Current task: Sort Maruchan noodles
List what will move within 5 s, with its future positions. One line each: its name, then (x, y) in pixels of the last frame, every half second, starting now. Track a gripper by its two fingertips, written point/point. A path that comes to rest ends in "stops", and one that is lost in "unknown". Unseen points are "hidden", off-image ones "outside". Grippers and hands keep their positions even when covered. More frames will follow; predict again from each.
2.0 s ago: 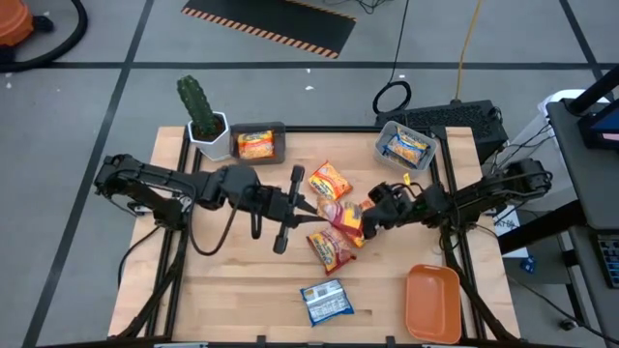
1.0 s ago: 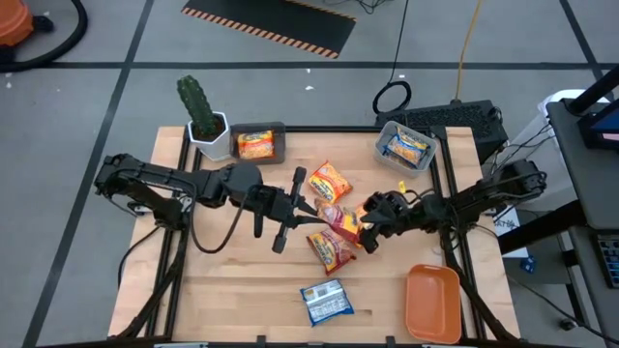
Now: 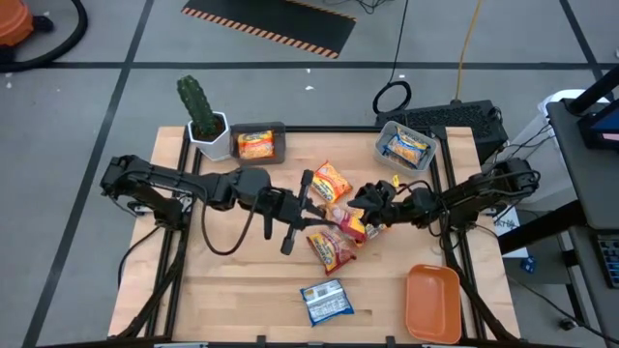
dark red Maruchan noodle packet: (345, 221) (345, 221) (339, 227) (337, 229) (336, 220) (336, 209) (347, 202) (365, 200) (391, 223) (416, 248) (433, 265)
robot's left gripper: (337, 222)/(337, 222) (335, 220)/(335, 220) (330, 237)/(330, 237) (324, 251)/(324, 252) (326, 243)/(325, 247) (326, 233)/(326, 242) (322, 231)/(323, 238) (307, 238)/(309, 245) (312, 228)/(316, 234) (316, 236)/(319, 242) (315, 236)/(318, 242)
robot's right gripper: (348, 207)/(337, 226) (348, 210)/(338, 229) (349, 211)/(340, 225) (347, 213)/(341, 221) (343, 209)/(338, 216) (343, 198)/(338, 204) (345, 189)/(340, 195) (371, 187)/(365, 192) (401, 207)/(397, 212) (428, 238)/(426, 242) (427, 251)/(428, 253)

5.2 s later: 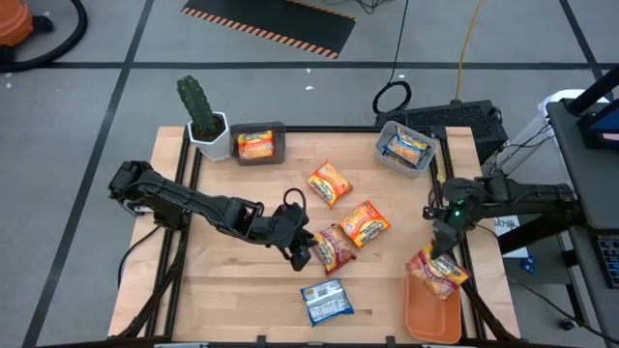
dark red Maruchan noodle packet: (437, 271) (436, 270) (437, 275) (437, 281) stops
robot's left gripper: (314, 236)/(317, 242) (307, 237)/(310, 243) (300, 243)/(303, 250) (300, 241)/(303, 248) (295, 248)/(299, 254) (285, 260)/(288, 266) (287, 258)/(290, 264) (296, 241)/(300, 246) (298, 244)/(302, 248) (304, 235)/(309, 237) (306, 221)/(312, 223)
robot's right gripper: (433, 259)/(435, 259) (432, 260)/(434, 258) (433, 272)/(434, 268) (435, 279)/(437, 273) (434, 278)/(436, 270) (422, 272)/(428, 267) (395, 253)/(401, 252) (388, 228)/(395, 227) (378, 218)/(385, 219) stops

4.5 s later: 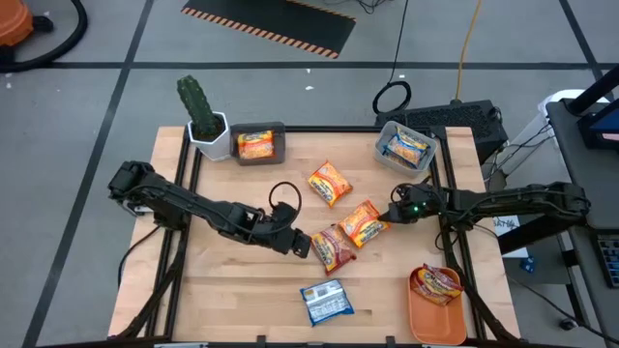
orange Maruchan noodle packet: (364, 223) (360, 220) (356, 217) (364, 204) (354, 195) (350, 191) (349, 190) (348, 189) (351, 191) (354, 184) (354, 183)
robot's left gripper: (304, 235)/(309, 237) (306, 221)/(312, 223) (312, 210)/(317, 213) (319, 184)/(327, 192) (317, 177)/(324, 189) (324, 177)/(325, 191) (328, 165)/(326, 178) (339, 171)/(335, 182) (345, 188)/(335, 198) (350, 179)/(344, 189) (351, 177)/(343, 188)
robot's right gripper: (380, 220)/(384, 220) (382, 219)/(382, 219) (371, 209)/(371, 209) (368, 198)/(368, 198) (358, 186)/(358, 186) (352, 184)/(352, 184) (355, 181)/(355, 181) (351, 179)/(351, 179) (350, 170)/(350, 170) (350, 165)/(350, 165) (353, 166)/(353, 166)

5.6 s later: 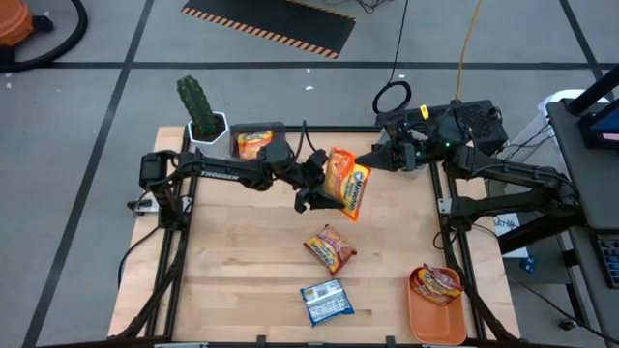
orange Maruchan noodle packet: (346, 183) (345, 182) (346, 179) (349, 176) (351, 176) (351, 173) (339, 156) (317, 125) (294, 101) (267, 105) (255, 120)
robot's left gripper: (355, 197)/(344, 208) (353, 184)/(347, 190) (350, 184)/(343, 190) (349, 176)/(343, 181) (348, 180)/(345, 183) (348, 174)/(345, 177) (335, 160)/(332, 161) (316, 122)/(314, 123) (291, 103)/(292, 103) (263, 109)/(267, 110) (253, 119)/(258, 119)
robot's right gripper: (356, 160)/(356, 160) (356, 165)/(356, 165) (358, 155)/(358, 155) (360, 158)/(360, 158) (361, 149)/(361, 149) (364, 135)/(361, 135) (378, 118)/(375, 118) (375, 119)/(374, 117) (377, 111)/(377, 109) (382, 108)/(382, 106) (392, 74)/(392, 74)

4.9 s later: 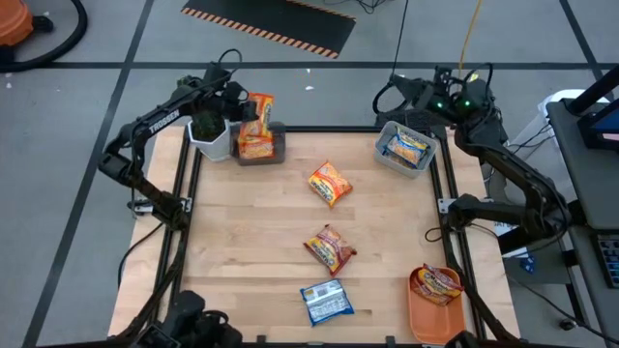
orange Maruchan noodle packet: (255, 118) (256, 127) (256, 134) (256, 139) stops
robot's left gripper: (254, 119)/(259, 119) (254, 125)/(260, 125) (253, 140)/(261, 139) (244, 146)/(255, 147) (239, 141)/(249, 142) (254, 161)/(264, 164) (275, 187)/(284, 192) (277, 196)/(286, 203) (269, 223)/(278, 229) (267, 236)/(276, 243) (267, 236)/(276, 242)
robot's right gripper: (391, 77)/(391, 76) (392, 73)/(392, 73) (383, 84)/(381, 84) (372, 99)/(370, 99) (364, 109)/(363, 108) (359, 142)/(358, 141) (368, 206)/(368, 201) (365, 241)/(367, 235) (358, 258)/(360, 246) (351, 257)/(353, 247) (350, 259)/(352, 246)

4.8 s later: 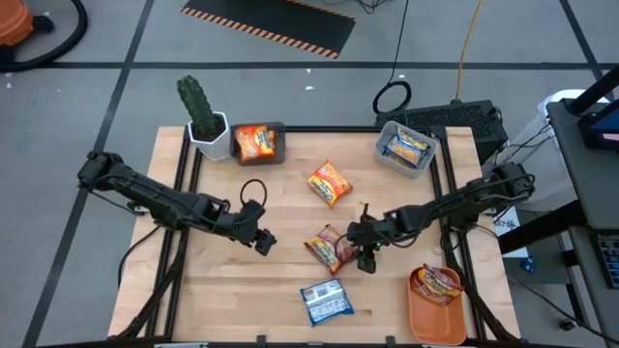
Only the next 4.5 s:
dark red Maruchan noodle packet: (331, 249) (330, 249) (329, 249) (327, 247) (325, 244) (327, 244) (331, 241) (333, 239) (335, 237) (337, 234)
robot's left gripper: (267, 236)/(276, 242) (268, 234)/(277, 240) (270, 229)/(278, 236) (270, 217)/(279, 223) (278, 226)/(289, 228) (303, 235)/(310, 243) (302, 229)/(308, 244) (314, 231)/(320, 251) (324, 227)/(330, 246) (328, 232)/(330, 240)
robot's right gripper: (350, 256)/(351, 245) (347, 259)/(348, 244) (343, 260)/(344, 253) (344, 260)/(344, 259) (342, 249)/(342, 249) (343, 247)/(343, 247) (343, 235)/(343, 235) stops

